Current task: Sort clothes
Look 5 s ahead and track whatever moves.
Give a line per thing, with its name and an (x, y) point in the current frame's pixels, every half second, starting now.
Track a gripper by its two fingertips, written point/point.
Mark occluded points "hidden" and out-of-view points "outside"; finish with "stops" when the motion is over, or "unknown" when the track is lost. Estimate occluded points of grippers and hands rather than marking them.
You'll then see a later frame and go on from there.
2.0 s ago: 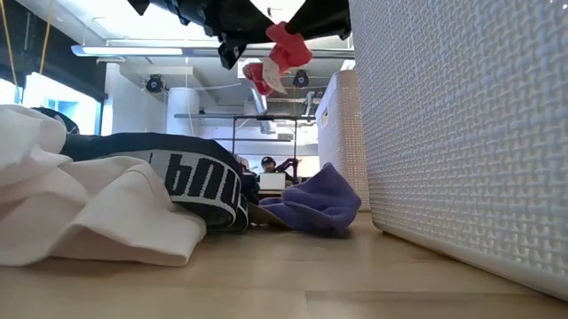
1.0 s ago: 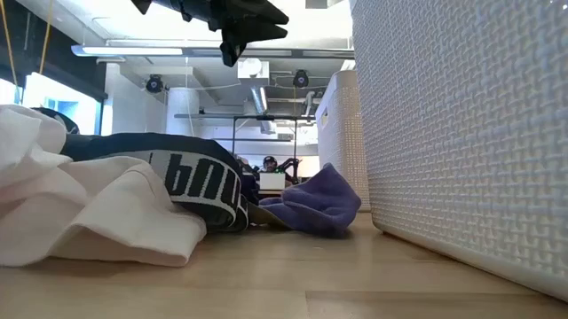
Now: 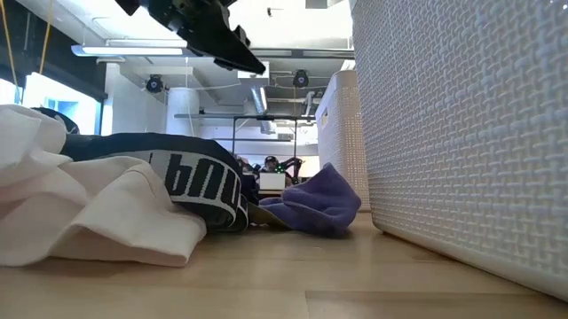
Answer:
purple sock: (314, 204) (311, 204) (308, 204) (304, 142) (306, 42) (304, 6) (305, 4) (328, 2) hidden hidden hidden
robot's left gripper: (262, 71)/(256, 65) (305, 148)/(293, 141) (282, 225)/(279, 226) (266, 150)/(266, 150) (280, 10)/(280, 10) outside outside outside (228, 18)/(228, 11) (232, 13)/(236, 8) (236, 35)/(241, 30)
robot's right gripper: outside outside outside outside outside outside outside outside (376, 94)/(376, 94) (376, 60)/(376, 60) (397, 108)/(397, 108)

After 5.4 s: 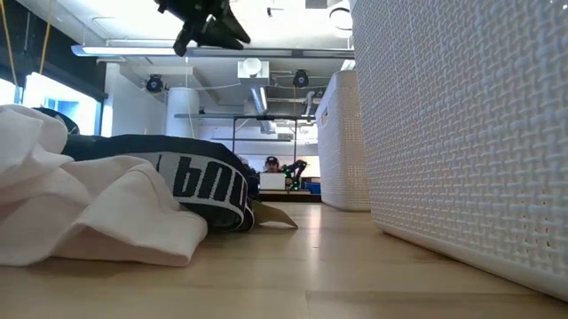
black Puma underwear: (184, 182) (184, 182) (184, 182) (185, 182) (186, 182) (222, 157) (276, 81) (280, 21) (269, 17) (259, 13) (278, 19)
robot's left gripper: (244, 47)/(249, 42) (251, 44)/(253, 37) (235, 48)/(234, 40) (212, 74)/(207, 65) (197, 204)/(192, 201) (227, 158)/(227, 158) outside outside outside outside outside
robot's right gripper: (388, 112)/(392, 115) (347, 61)/(354, 67) outside/(336, 10) (373, 7)/(378, 15) (396, 8)/(397, 16) (388, 2)/(393, 9) outside outside outside outside outside

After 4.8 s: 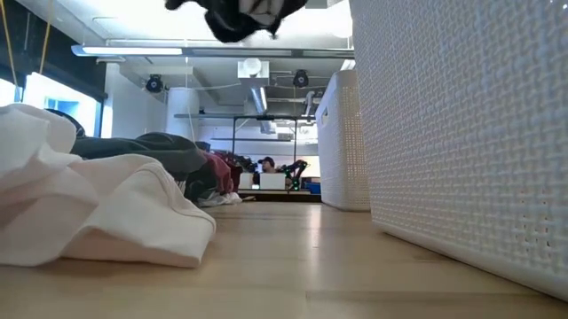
black Puma underwear: (253, 11) (304, 27) hidden hidden hidden hidden hidden hidden hidden hidden hidden
dark grey Puma underwear: (131, 161) (131, 161) (131, 161) (131, 161) (131, 161) (131, 162) (130, 164) (130, 165) (128, 165) (134, 163) (194, 141)
white garment: (91, 195) (91, 195) (91, 195) (91, 195) (91, 195) (91, 195) (91, 195) (91, 195) (91, 195) (93, 196) (102, 203)
robot's left gripper: outside outside outside outside outside (165, 120)/(165, 112) (139, 162)/(138, 161) (233, 23)/(233, 22) (151, 161)/(147, 151) (143, 201)/(143, 200) (220, 84)/(220, 84)
robot's right gripper: outside (367, 5)/(368, 5) (406, 7)/(406, 7) (405, 1)/(405, 1) (393, 56)/(403, 61) (361, 8)/(369, 18) outside outside outside outside outside

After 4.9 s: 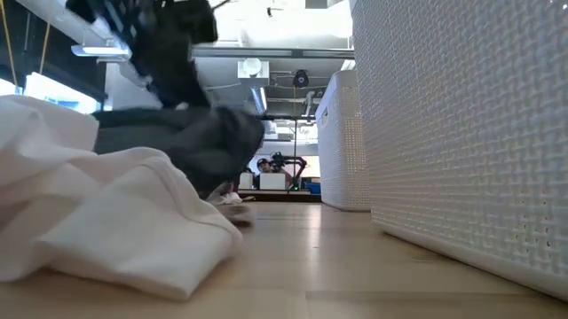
dark grey Puma underwear: (179, 147) (251, 119) (271, 101) (248, 106) (204, 93) (274, 137) (292, 184) (293, 193) (293, 193) (293, 193) (288, 190)
white garment: (101, 202) (107, 206) stops
peach sock with logo: (222, 214) (242, 216) (255, 217) stops
robot's left gripper: (208, 105)/(208, 105) (262, 3)/(262, 3) outside outside outside outside outside outside outside (262, 139)/(258, 136) (240, 146)/(240, 146)
robot's right gripper: outside outside outside (265, 1)/(274, 22) outside outside outside outside (383, 27)/(383, 27) outside (321, 10)/(322, 34)

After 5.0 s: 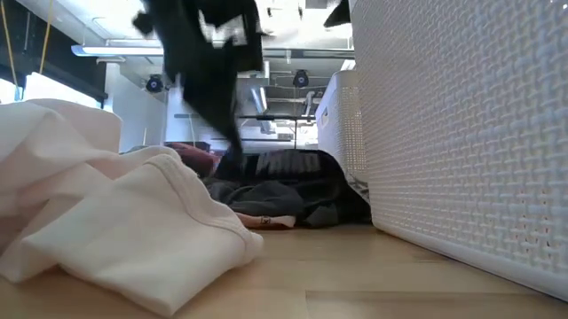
dark grey Puma underwear: (288, 190) (280, 128) (268, 97) (332, 55) hidden hidden hidden hidden hidden hidden hidden
robot's left gripper: (240, 146)/(240, 146) outside outside outside outside outside outside outside (223, 6)/outside (224, 22)/(227, 16) (221, 30)/(224, 26)
robot's right gripper: (321, 10)/(322, 34) (272, 47)/(279, 59) outside outside (396, 75)/(397, 75) (410, 100)/(420, 99) (406, 72)/(419, 77) (413, 99)/(434, 103) (406, 135)/(408, 136) (397, 107)/(401, 107) (368, 28)/(379, 37)

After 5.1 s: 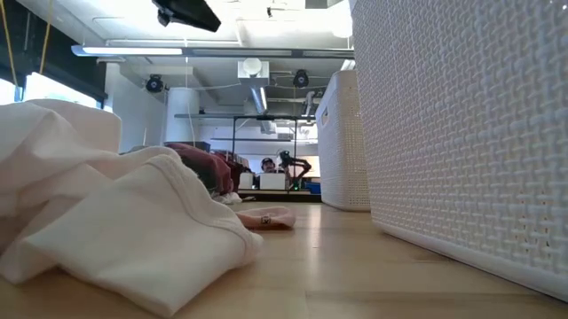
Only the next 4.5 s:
peach sock with logo: (254, 217) (254, 217) (254, 217) (254, 217) (241, 214) (236, 212) (238, 212) (241, 211) stops
coral red sock: hidden hidden hidden hidden hidden hidden hidden hidden (189, 110) (224, 48)
robot's left gripper: (216, 30)/(219, 27) outside (171, 24)/(156, 9) (188, 167)/(164, 160) (170, 219)/(155, 219) (170, 106)/(170, 106) (133, 177)/(118, 169) (149, 204)/(149, 204) (184, 81)/(184, 81) outside
robot's right gripper: (359, 12)/(370, 22) outside outside outside outside outside outside outside outside outside/(253, 2)

